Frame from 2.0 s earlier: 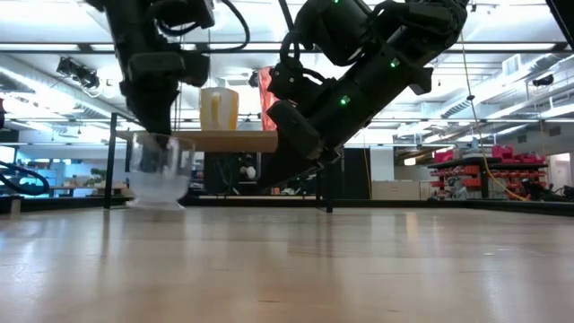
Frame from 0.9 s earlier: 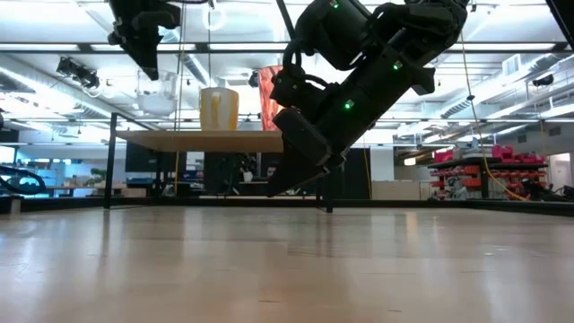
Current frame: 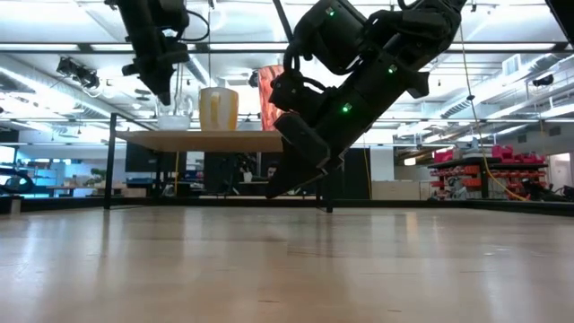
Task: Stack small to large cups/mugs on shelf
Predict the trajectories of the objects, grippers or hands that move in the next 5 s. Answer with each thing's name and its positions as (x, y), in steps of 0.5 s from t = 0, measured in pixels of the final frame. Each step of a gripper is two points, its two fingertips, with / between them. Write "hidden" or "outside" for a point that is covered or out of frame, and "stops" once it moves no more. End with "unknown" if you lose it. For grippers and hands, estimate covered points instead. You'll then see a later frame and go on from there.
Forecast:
robot's left gripper: (168, 104)/(168, 104) (166, 105)/(167, 105) (166, 104)/(167, 104) (166, 99)/(168, 99) (162, 90)/(164, 90) (160, 48)/(162, 47) (146, 52)/(146, 51) (143, 89)/(143, 88) (151, 93)/(151, 91) (152, 90)/(152, 89) (156, 87)/(156, 86)
robot's right gripper: (268, 195)/(269, 195) (268, 196)/(269, 195) (268, 196)/(269, 196) (268, 196)/(269, 195) (268, 196)/(269, 195) (268, 189)/(269, 189) (280, 99)/(281, 101) outside/(324, 1) (349, 18)/(352, 28) (392, 7)/(393, 18) (438, 13)/(435, 24)

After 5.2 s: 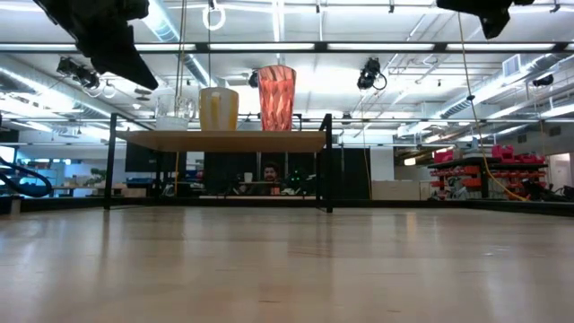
robot's left gripper: (157, 86)/(157, 86) (158, 98)/(158, 97) (161, 94)/(162, 94) (161, 95)/(161, 94) (161, 95)/(161, 94) (161, 95)/(161, 94) (170, 83)/(171, 82) (184, 30)/(184, 27) (183, 26)/(184, 24) (169, 64)/(169, 63) (185, 30)/(185, 28)
robot's right gripper: outside/(437, 7) (439, 40)/(437, 50) outside outside (412, 64)/(416, 72) (412, 127)/(418, 132) (413, 127)/(418, 131) (412, 87)/(415, 93) (413, 85)/(416, 91) (410, 88)/(413, 93) (395, 58)/(398, 65)

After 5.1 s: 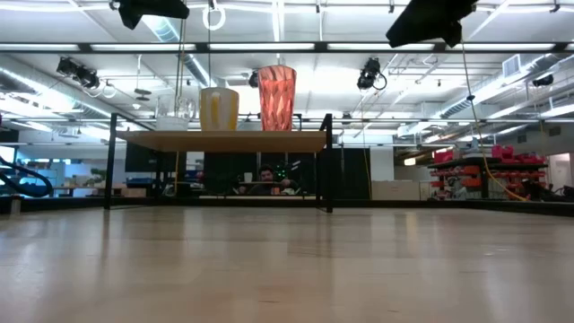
robot's left gripper: (188, 16)/(188, 14) (180, 30)/(180, 28) (172, 42)/(173, 40) stops
robot's right gripper: (389, 42)/(391, 49) (393, 55)/(397, 64) (389, 106)/(395, 111) (394, 135)/(400, 139) (398, 136)/(401, 138) (398, 132)/(398, 132) (345, 55)/(345, 55) (357, 68)/(357, 68) (370, 29)/(370, 30) (408, 93)/(409, 94) (408, 107)/(410, 108)

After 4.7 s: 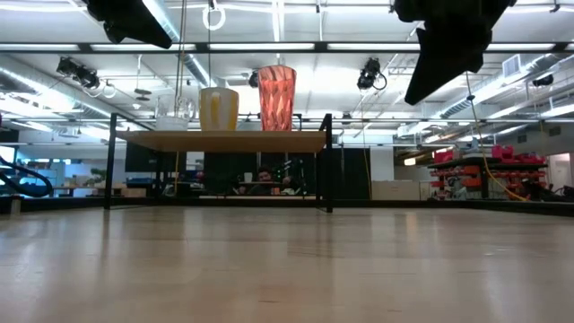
robot's left gripper: (171, 45)/(171, 43) (170, 45)/(170, 43) (170, 46)/(170, 44) (170, 46)/(170, 44) (169, 47)/(169, 45) (168, 61)/(168, 59) (167, 92)/(167, 91) (168, 91)/(168, 90) (166, 71)/(166, 70) (167, 53)/(167, 51) (163, 38)/(162, 35)
robot's right gripper: (409, 104)/(410, 105) (407, 102)/(408, 103) (403, 94)/(405, 95) (392, 110)/(394, 111) (389, 65)/(390, 66) (422, 83)/(423, 84) (422, 90)/(423, 91) stops

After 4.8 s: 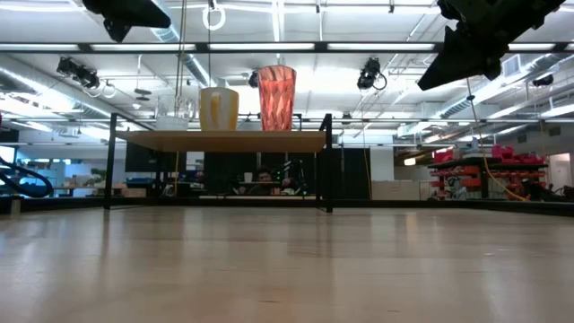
robot's left gripper: (170, 25)/(169, 23) (159, 86)/(159, 85) (175, 19)/(175, 16) (185, 18)/(183, 14) (185, 18)/(183, 14) (182, 24)/(181, 19) (181, 25)/(180, 20) (181, 27)/(180, 22) (179, 30)/(178, 25) stops
robot's right gripper: (420, 88)/(421, 89) (428, 102)/(428, 103) (425, 95)/(425, 96) (421, 84)/(422, 86) (421, 81)/(421, 83) (412, 69)/(413, 71) (388, 33)/(389, 36) (373, 50)/(380, 62) (390, 94)/(400, 102) (400, 120)/(402, 121) (379, 64)/(380, 65)

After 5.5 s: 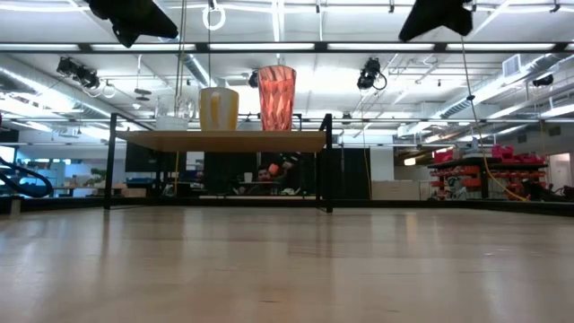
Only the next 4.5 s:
robot's left gripper: (177, 34)/(176, 30) (171, 59)/(171, 57) (155, 84)/(155, 83) (145, 84)/(145, 82) (139, 66)/(139, 63) (133, 53)/(132, 49) (142, 54)/(142, 51) (146, 71)/(145, 69) (146, 83)/(146, 81) (145, 86)/(145, 83)
robot's right gripper: (400, 46)/(401, 46) (435, 16)/(435, 16) (434, 28)/(434, 29) outside outside outside outside (467, 14)/(467, 15) (463, 33)/(463, 34) (462, 50)/(462, 51)

